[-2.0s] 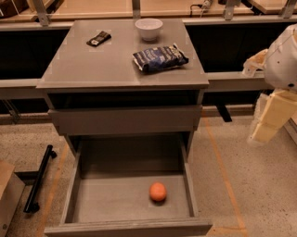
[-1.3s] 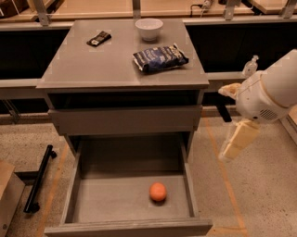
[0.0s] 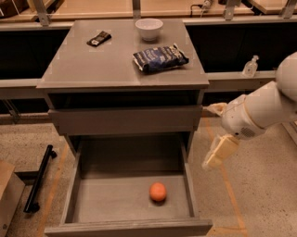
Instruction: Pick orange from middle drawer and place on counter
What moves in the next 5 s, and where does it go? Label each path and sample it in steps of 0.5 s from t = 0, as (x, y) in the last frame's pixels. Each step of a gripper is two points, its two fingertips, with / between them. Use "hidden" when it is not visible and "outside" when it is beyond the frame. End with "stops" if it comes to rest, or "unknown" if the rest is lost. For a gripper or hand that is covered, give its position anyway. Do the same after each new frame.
robot gripper: (207, 167)/(207, 108) (193, 172)/(196, 118) (194, 175)/(197, 120) (190, 178)/(193, 124) (177, 181)/(181, 131) (174, 182)/(178, 136) (171, 187)/(176, 140) (166, 192)/(172, 148) (160, 197)/(166, 155) (155, 202)/(162, 163) (156, 204)/(163, 170)

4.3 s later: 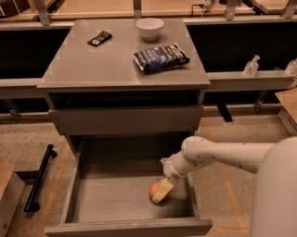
orange: (158, 192) (158, 192) (158, 191) (158, 190) (157, 183) (156, 167) (156, 140) (153, 108) (154, 87) (154, 83) (148, 70)
robot gripper: (155, 200)/(161, 161) (156, 203)/(163, 168) (155, 203)/(162, 175) (155, 200)/(161, 179) (154, 193)/(158, 173) (154, 178)/(155, 157) (155, 152)/(155, 127) (154, 122)/(151, 95) (155, 101)/(149, 73) (154, 98)/(150, 69) (146, 85)/(146, 56)

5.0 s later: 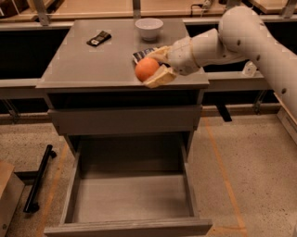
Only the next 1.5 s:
orange: (148, 70) (137, 61) (124, 57) (116, 57)
robot gripper: (146, 85)/(146, 56) (133, 74)/(138, 48) (119, 69)/(126, 47) (110, 68)/(119, 47)

